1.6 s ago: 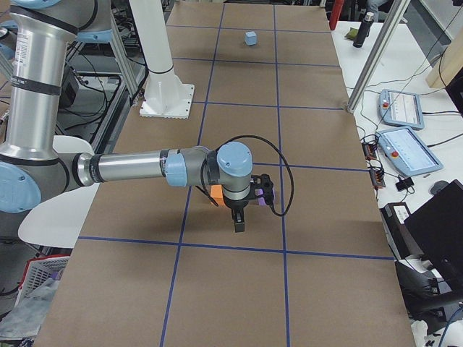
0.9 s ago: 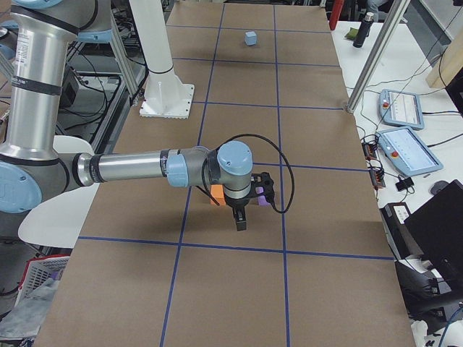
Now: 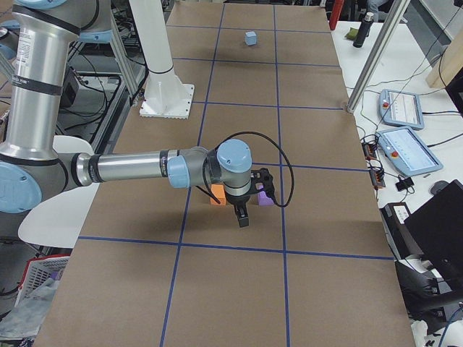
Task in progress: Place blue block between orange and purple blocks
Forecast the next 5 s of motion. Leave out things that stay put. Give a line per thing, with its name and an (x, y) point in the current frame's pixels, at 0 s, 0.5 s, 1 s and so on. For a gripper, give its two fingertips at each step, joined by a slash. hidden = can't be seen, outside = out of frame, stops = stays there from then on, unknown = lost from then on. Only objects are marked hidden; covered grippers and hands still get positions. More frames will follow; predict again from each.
light blue block: (250, 38) (250, 38) (250, 38) (250, 38) (251, 38) (259, 43) (262, 55) (255, 78) (248, 101) (248, 102) hidden
robot's left gripper: outside/(255, 4) (254, 13)/(255, 19) (251, 29)/(252, 36) (248, 35)/(250, 42) (248, 39)/(249, 44) (256, 40)/(256, 44) (261, 55)/(260, 59) (249, 81)/(248, 86) (245, 99)/(245, 105) (249, 91)/(250, 101) (257, 59)/(255, 68)
robot's right gripper: (236, 199)/(242, 223) (236, 199)/(242, 222) (235, 200)/(241, 223) (234, 200)/(240, 223) (234, 200)/(240, 223) (233, 199)/(239, 222) (235, 197)/(240, 221) (242, 190)/(245, 213) (249, 181)/(253, 203) (258, 169)/(262, 191) (268, 136)/(270, 155)

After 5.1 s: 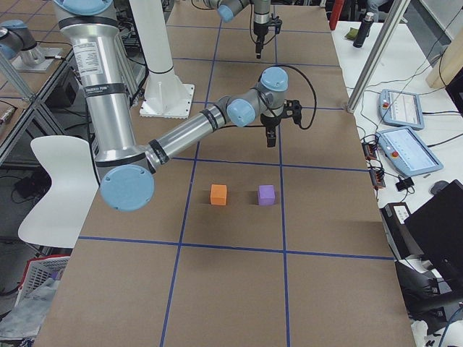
light blue block: hidden hidden (248, 102) (248, 102) (249, 102) (254, 103) (258, 123) (258, 153) (253, 172) (246, 188) (245, 193)
robot's left gripper: (259, 53)/(257, 62) (271, 19)/(266, 27) outside/(265, 0) outside outside outside stops
robot's right gripper: (267, 129)/(270, 147) (256, 99)/(258, 113) (252, 90)/(254, 101) (248, 94)/(250, 104) (246, 98)/(248, 108) (253, 101)/(254, 108) (264, 111)/(265, 120) (258, 149)/(260, 158) (247, 175)/(246, 187) (243, 186)/(243, 197) (243, 188)/(243, 201)

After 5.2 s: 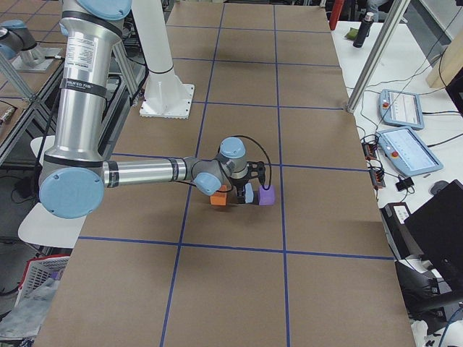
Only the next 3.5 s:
robot's right gripper: (242, 184)/(243, 201) (246, 188)/(249, 208) (240, 204)/(245, 227) (232, 213)/(235, 237) (230, 213)/(233, 238) (230, 213)/(233, 238) stops

